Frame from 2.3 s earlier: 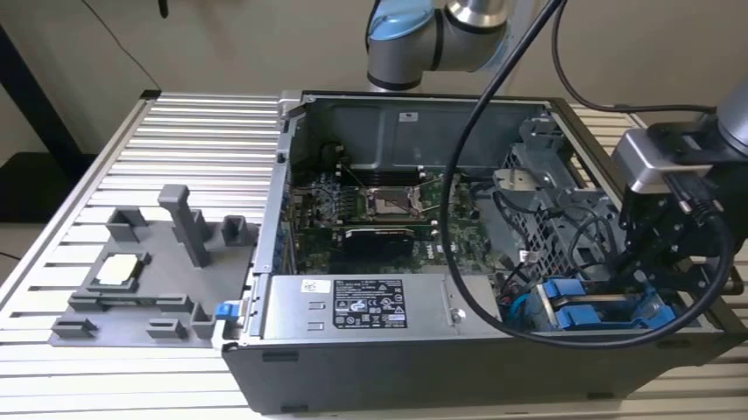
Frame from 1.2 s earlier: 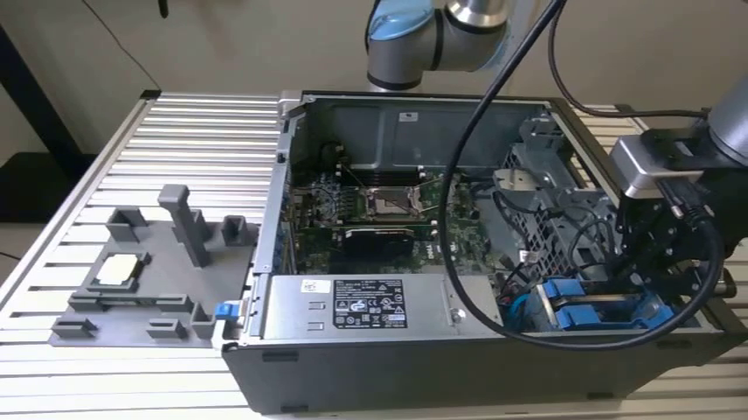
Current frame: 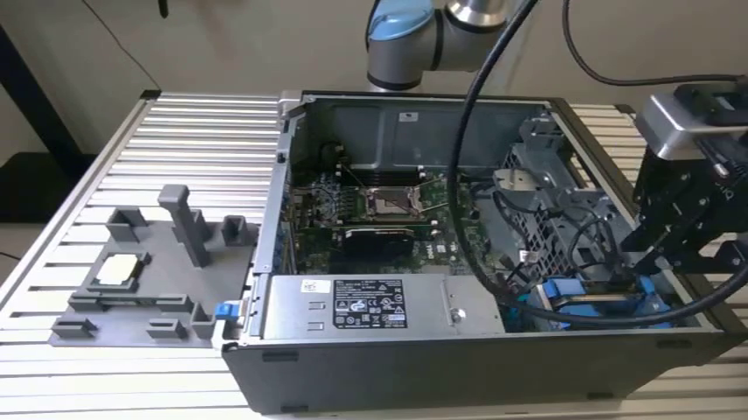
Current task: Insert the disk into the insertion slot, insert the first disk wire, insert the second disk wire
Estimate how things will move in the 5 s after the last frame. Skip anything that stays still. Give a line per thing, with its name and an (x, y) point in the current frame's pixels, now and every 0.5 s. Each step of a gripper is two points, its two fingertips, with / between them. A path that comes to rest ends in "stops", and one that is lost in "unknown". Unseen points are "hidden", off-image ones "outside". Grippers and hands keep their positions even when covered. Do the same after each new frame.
gripper: (634, 245)/(646, 266) (647, 230)/(660, 251) (653, 223)/(667, 244) (648, 218)/(661, 239) (629, 209)/(641, 229) (604, 206)/(615, 226) (581, 205)/(590, 225) (564, 204)/(573, 224) (558, 205)/(567, 225) (551, 203)/(560, 223) (546, 201)/(556, 221)

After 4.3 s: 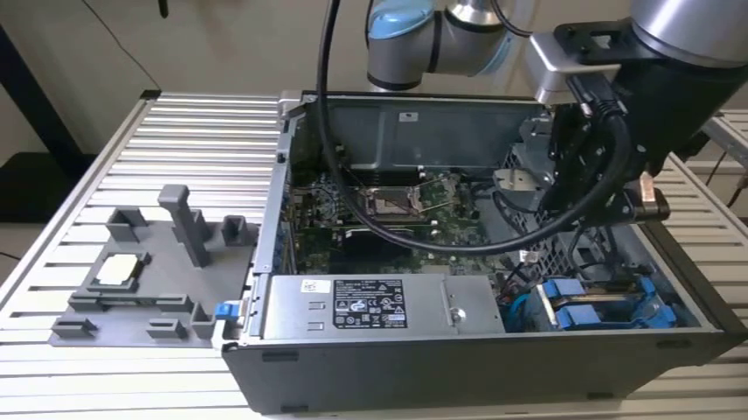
gripper: (553, 205)/(562, 225) (548, 202)/(558, 222) (543, 198)/(554, 217) (541, 195)/(551, 215) (541, 199)/(551, 218) (542, 200)/(552, 220) (543, 202)/(553, 221) (545, 206)/(551, 217) (547, 209)/(549, 214) (547, 210)/(550, 214) (556, 213)/(558, 217)

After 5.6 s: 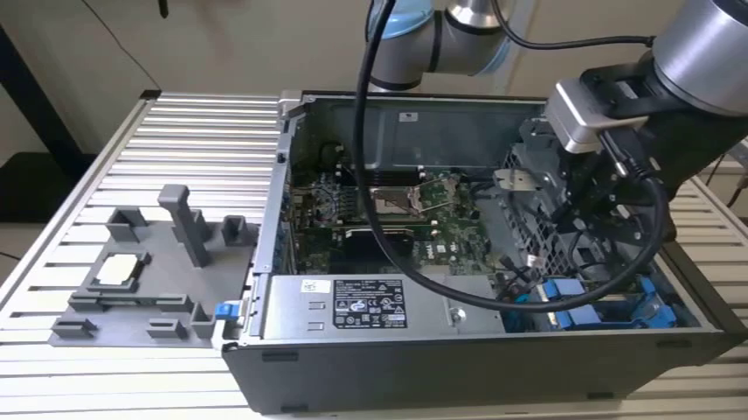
black disk cable with connector: (546, 217) (549, 220) (553, 222) (556, 225) (558, 227) (559, 230) (560, 232) (563, 234) (566, 236) stops
gripper: (564, 220)/(566, 225) (570, 227)/(572, 232) (575, 232)/(578, 237) (579, 237)/(582, 242) (583, 244)/(586, 249) (582, 247)/(585, 252) (581, 254)/(584, 259) (588, 259)/(592, 264) (590, 263)/(593, 268) (592, 267)/(595, 272) (596, 271)/(598, 276)

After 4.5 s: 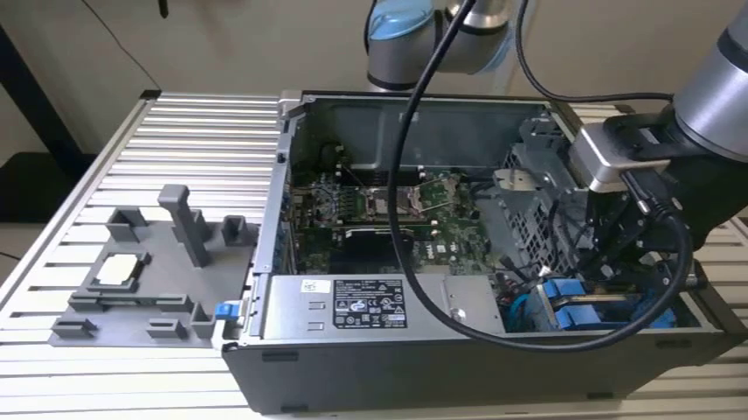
gripper: (592, 267)/(595, 272) (596, 271)/(598, 276) (600, 275)/(602, 280) (598, 272)/(601, 277) (597, 270)/(599, 275) (599, 271)/(601, 276) (598, 272)/(601, 277) (597, 274)/(600, 279) (595, 270)/(602, 281) (600, 262)/(606, 274) (609, 251)/(616, 263)

